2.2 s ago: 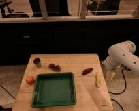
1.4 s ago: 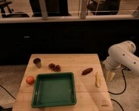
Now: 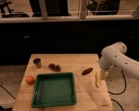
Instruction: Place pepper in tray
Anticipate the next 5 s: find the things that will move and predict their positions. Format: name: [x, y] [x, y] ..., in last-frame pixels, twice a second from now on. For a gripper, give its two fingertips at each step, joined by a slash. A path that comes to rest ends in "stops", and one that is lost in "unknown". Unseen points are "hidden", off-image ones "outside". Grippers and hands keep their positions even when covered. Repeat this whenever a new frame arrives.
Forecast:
robot's right gripper: [102, 79]/[99, 64] [98, 78]/[95, 63] [96, 78]/[93, 63] [95, 77]/[92, 63] [94, 77]/[91, 63] [94, 77]/[90, 63] [93, 77]/[90, 64] [93, 76]/[90, 64] [93, 76]/[90, 65] stops

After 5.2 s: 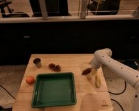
robot's right gripper: [92, 76]/[89, 65] [92, 76]/[89, 66] [92, 76]/[89, 66] [93, 76]/[89, 66] [93, 76]/[89, 67] [93, 76]/[90, 67] [93, 76]/[90, 68] [93, 75]/[90, 68] [93, 75]/[91, 69] [93, 75]/[91, 69] [94, 73]/[93, 70]

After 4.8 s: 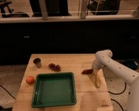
robot's right gripper: [94, 74]/[92, 70] [94, 73]/[93, 69] [96, 75]/[93, 68] [97, 75]/[94, 69] [97, 75]/[94, 68] [97, 75]/[94, 68] [97, 76]/[94, 68] stops

